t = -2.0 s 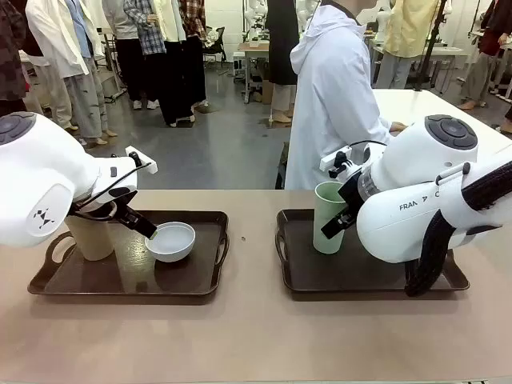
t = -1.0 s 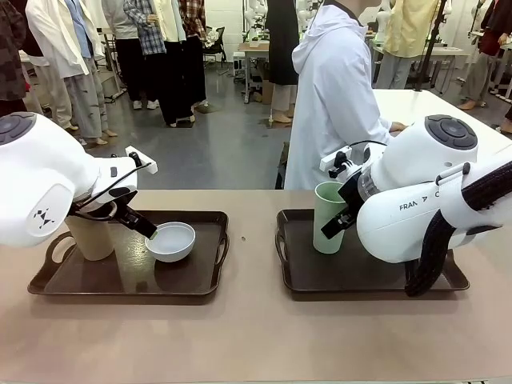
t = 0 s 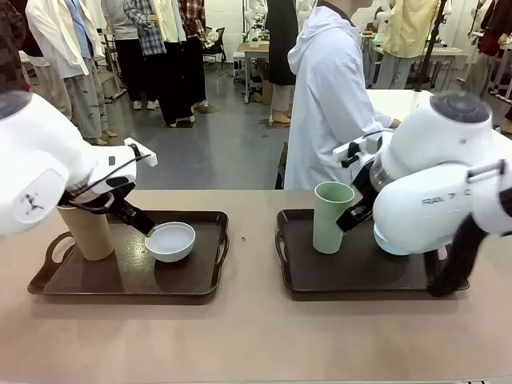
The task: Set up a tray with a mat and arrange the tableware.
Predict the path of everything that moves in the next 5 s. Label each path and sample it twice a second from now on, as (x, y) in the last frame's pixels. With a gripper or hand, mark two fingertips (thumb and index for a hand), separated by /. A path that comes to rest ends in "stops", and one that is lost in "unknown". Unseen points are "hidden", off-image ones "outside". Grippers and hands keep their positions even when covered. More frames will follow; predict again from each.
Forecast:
beige cloth mat: hidden hidden (398, 118) (378, 130) (324, 135) (261, 136) (206, 143) (178, 152) (157, 160) (135, 169) (135, 167)
hand on the left: outside outside (406, 119)/(412, 126) (374, 127)/(380, 136) (308, 127)/(311, 137) (246, 126)/(247, 136) (194, 131)/(199, 139) (162, 139)/(168, 145) (135, 148)/(142, 153) (109, 157)/(116, 161) (107, 155)/(113, 159)
hand on the right: (396, 126)/(404, 126) (395, 118)/(404, 119) (394, 111)/(405, 113) (375, 122)/(385, 126) (328, 125)/(335, 133) (276, 130)/(278, 140) (227, 144)/(228, 151) (203, 150)/(204, 158) (186, 154)/(187, 163) (169, 158)/(170, 168) (168, 155)/(171, 165)
robot's left gripper: (151, 234)/(124, 218) (127, 248)/(99, 228) (112, 234)/(78, 220) (76, 212)/(42, 216) (17, 198)/outside outside stops
robot's right gripper: (364, 215)/(336, 233) (412, 210)/(373, 227) (425, 220)/(385, 230) (481, 217)/(448, 210) outside outside outside stops

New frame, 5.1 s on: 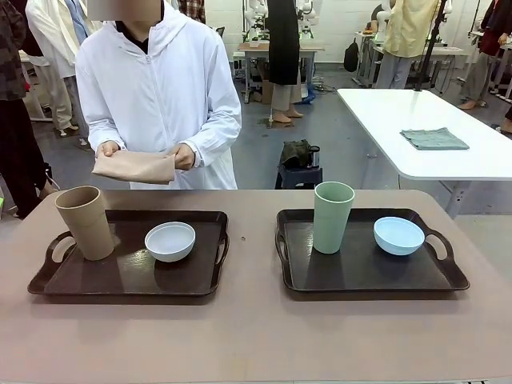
beige cloth mat: (134, 166) (137, 166) (148, 162) (166, 158) (174, 158) (176, 157) (173, 157) (175, 157) (179, 158) (172, 155) (159, 146)
hand on the left: (106, 155)/(113, 159) (109, 155)/(115, 159) (121, 150)/(128, 155) (146, 160)/(148, 166) (158, 156)/(159, 165) (160, 135)/(163, 149) (162, 122)/(163, 134) (163, 123)/(164, 133) (165, 124)/(167, 135) (151, 122)/(156, 134) (124, 116)/(133, 132)
hand on the right: (168, 154)/(171, 164) (169, 154)/(173, 164) (181, 148)/(184, 159) (181, 135)/(187, 145) (176, 127)/(182, 137) (170, 124)/(175, 133) (172, 116)/(173, 131) (176, 117)/(176, 131) (177, 122)/(180, 130) (180, 124)/(181, 132) outside
robot's left gripper: outside outside outside outside outside (14, 184)/(10, 173) (4, 194)/(7, 186) (8, 194)/(11, 185) (13, 193)/(26, 173) (17, 221)/(43, 196) (29, 213)/(52, 192)
robot's right gripper: outside outside outside (507, 216)/(474, 196) (400, 152)/(352, 131) (312, 154)/(269, 135) (303, 158)/(265, 140) (302, 153)/(263, 135) (275, 153)/(237, 135) (255, 186)/(218, 174) (226, 199)/(189, 190)

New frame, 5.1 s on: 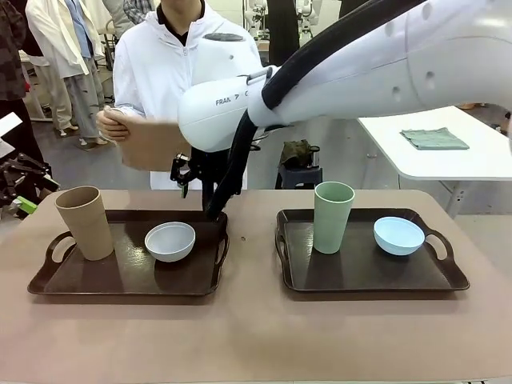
beige cloth mat: (156, 144) (154, 137) (154, 133) (162, 135) (168, 132) (172, 130) (165, 128) (156, 129) (155, 130) (158, 134) (158, 136)
hand on the left: (118, 114)/(128, 131) (117, 92)/(123, 104) (123, 72)/(125, 81) (153, 72)/(151, 82) (160, 98)/(157, 107) (150, 105)/(151, 113) (141, 88)/(144, 97) (140, 79)/(142, 87) (147, 89)/(145, 97) (151, 94)/(148, 101) (153, 97)/(149, 104)
hand on the right: outside outside outside outside (167, 93)/(173, 100) (178, 94)/(181, 101) outside outside (153, 90)/(152, 97) (157, 95)/(155, 103) (161, 100)/(156, 108)
robot's left gripper: (33, 211)/(56, 191) (39, 210)/(62, 191) (41, 210)/(63, 191) (39, 223)/(61, 205) (51, 233)/(73, 210) (59, 237)/(81, 214) (66, 238)/(88, 215) (70, 243)/(92, 220) (75, 240)/(95, 218) stops
robot's right gripper: (223, 204)/(186, 195) (221, 212)/(185, 204) (221, 212)/(184, 205) (218, 229)/(182, 224) (216, 247)/(180, 245) (212, 248)/(176, 246) (208, 245)/(172, 243) (205, 243)/(168, 242) stops

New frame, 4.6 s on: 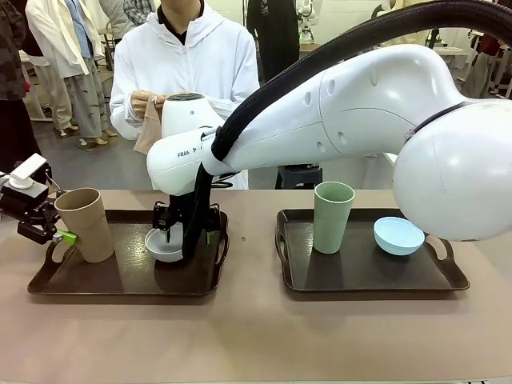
tall brown cup: (86, 225) (86, 225) (87, 225) (88, 225) (92, 225) (95, 225) (96, 225) (74, 190) (48, 155) stops
white bowl: (170, 242) (170, 242) (170, 242) (169, 242) (168, 242) (166, 242) (161, 240) (147, 212) (131, 182) stops
beige cloth mat: (158, 134) (158, 136) (158, 140) (159, 144) (160, 150) (161, 157) (165, 160) (172, 157) (171, 142) (156, 159) (143, 200)
hand on the left: (152, 94)/(149, 102) (154, 98)/(150, 105) (157, 101)/(153, 107) (156, 104)/(151, 110) (136, 106)/(131, 114) (115, 109)/(110, 118) (101, 101)/(100, 112) (107, 100)/(106, 112) (99, 84)/(100, 94) (76, 120)/(75, 129) (59, 180)/(51, 189)
hand on the right: (158, 97)/(155, 105) (162, 101)/(157, 109) (163, 105)/(158, 112) (169, 109)/(164, 115) (191, 111)/(189, 118) (214, 114)/(215, 120) (220, 107)/(219, 114) (233, 116)/(229, 123) (237, 94)/(232, 101) (227, 121)/(223, 128) (218, 172)/(220, 183)
robot's left gripper: (75, 241)/(95, 218) (75, 242)/(95, 219) (75, 242)/(95, 219) (77, 240)/(96, 218) (92, 245)/(110, 224) (99, 245)/(115, 225) (99, 245)/(114, 225) (82, 219)/(102, 198) (48, 179)/(76, 155) stops
robot's right gripper: (205, 242)/(168, 241) (205, 242)/(168, 241) (205, 242)/(168, 241) (204, 242)/(168, 240) (199, 243)/(172, 242) (194, 244)/(175, 243) (184, 243)/(183, 242) (177, 220)/(175, 220) (165, 183)/(163, 183) stops

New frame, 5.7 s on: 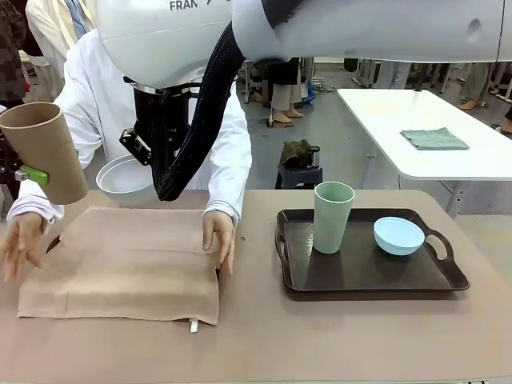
tall brown cup: (46, 153) (46, 153) (46, 153) (46, 153) (46, 153) (46, 153) (57, 170) (69, 190) (81, 206) (90, 215) (90, 216)
white bowl: (130, 180) (130, 180) (130, 180) (130, 180) (130, 180) (130, 180) (145, 193) (150, 207) (160, 225) (170, 236) (170, 236)
hand on the left: (40, 266)/(19, 277) (73, 223)/(62, 232) (89, 204)/(81, 211) outside outside outside outside outside outside outside outside
hand on the right: (206, 247)/(219, 266) (218, 219)/(226, 230) (227, 204)/(229, 211) (235, 194)/(241, 200) (242, 191)/(248, 198) (236, 190)/(243, 197) (235, 190)/(242, 197) (243, 189)/(249, 194) (256, 179)/(261, 184) (273, 174)/(277, 178) outside
robot's left gripper: (49, 181)/(76, 157) (49, 181)/(76, 157) (49, 181)/(76, 157) (49, 181)/(76, 157) (49, 181)/(76, 157) (49, 181)/(76, 157) (57, 193)/(84, 170) (73, 218)/(97, 194) (83, 228)/(104, 205) (92, 238)/(111, 215) (92, 239)/(111, 216)
robot's right gripper: (166, 183)/(163, 183) (166, 183)/(163, 183) (166, 183)/(163, 183) (166, 183)/(163, 183) (166, 183)/(163, 183) (166, 183)/(163, 183) (175, 193)/(173, 193) (180, 211)/(178, 211) (185, 227)/(183, 227) (194, 240)/(192, 240) (193, 240)/(191, 240)

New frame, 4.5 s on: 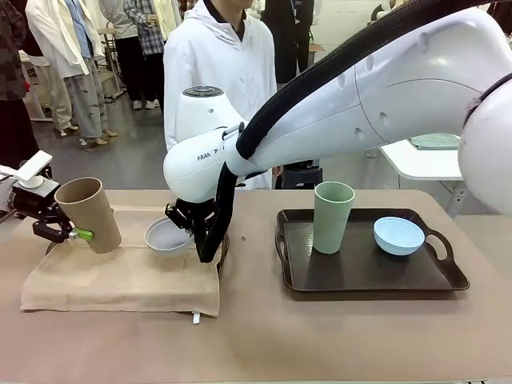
tall brown cup: (90, 215) (90, 216) (95, 220) stops
green cloth mat: (434, 139) (434, 139) (434, 139) (434, 139) (434, 139) (434, 139) (434, 138) (432, 133) (428, 122) (420, 129) (411, 132)
hand on the left: outside outside outside (391, 153)/(390, 161) (428, 136)/(428, 145) (448, 138)/(451, 145) (449, 136)/(451, 144) (443, 131)/(446, 139) (440, 118)/(444, 127) (427, 121)/(426, 133) (411, 125)/(406, 133)
hand on the right: (273, 174)/(277, 178) outside outside outside outside outside (420, 123)/(429, 124) (425, 122)/(437, 124) (420, 108)/(432, 110) (414, 117)/(426, 120) (404, 119)/(416, 124)
robot's left gripper: (92, 238)/(111, 215) (92, 239)/(111, 216) (100, 246)/(117, 224) (97, 246)/(116, 221) (82, 242)/(99, 220) (54, 240)/(68, 217) (19, 220)/(29, 197) (50, 167)/(31, 142) (53, 179)/(26, 151) (48, 173)/(20, 145) (49, 174)/(21, 146)
robot's right gripper: (194, 240)/(192, 240) (193, 240)/(191, 240) (203, 246)/(187, 244) (200, 247)/(181, 244) (209, 232)/(180, 227) (223, 229)/(190, 224) (251, 209)/(214, 205) (261, 196)/(222, 194) (271, 199)/(231, 198) stops

